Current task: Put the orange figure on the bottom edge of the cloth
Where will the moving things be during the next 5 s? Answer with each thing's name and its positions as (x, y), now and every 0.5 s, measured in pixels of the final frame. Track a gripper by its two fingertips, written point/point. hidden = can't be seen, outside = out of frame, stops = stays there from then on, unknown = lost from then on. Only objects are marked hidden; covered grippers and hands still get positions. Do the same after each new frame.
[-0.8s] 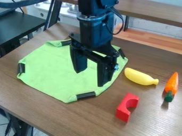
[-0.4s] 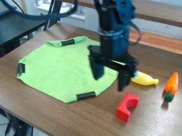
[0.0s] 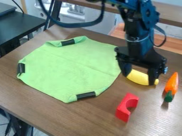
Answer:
orange toy carrot: (171, 87) (171, 87) (171, 87) (172, 89) (165, 84) (146, 70) (128, 56) (100, 55) (73, 54) (51, 53) (52, 51)
black robot gripper: (126, 76)/(152, 85) (151, 69)/(174, 76) (164, 77)/(181, 84) (164, 84)/(181, 91) (157, 84)/(175, 89) (139, 71)/(156, 74) (121, 59)/(137, 58) (94, 58)/(109, 58) (66, 57)/(81, 57) (43, 56)/(58, 57) (43, 53)/(57, 55)

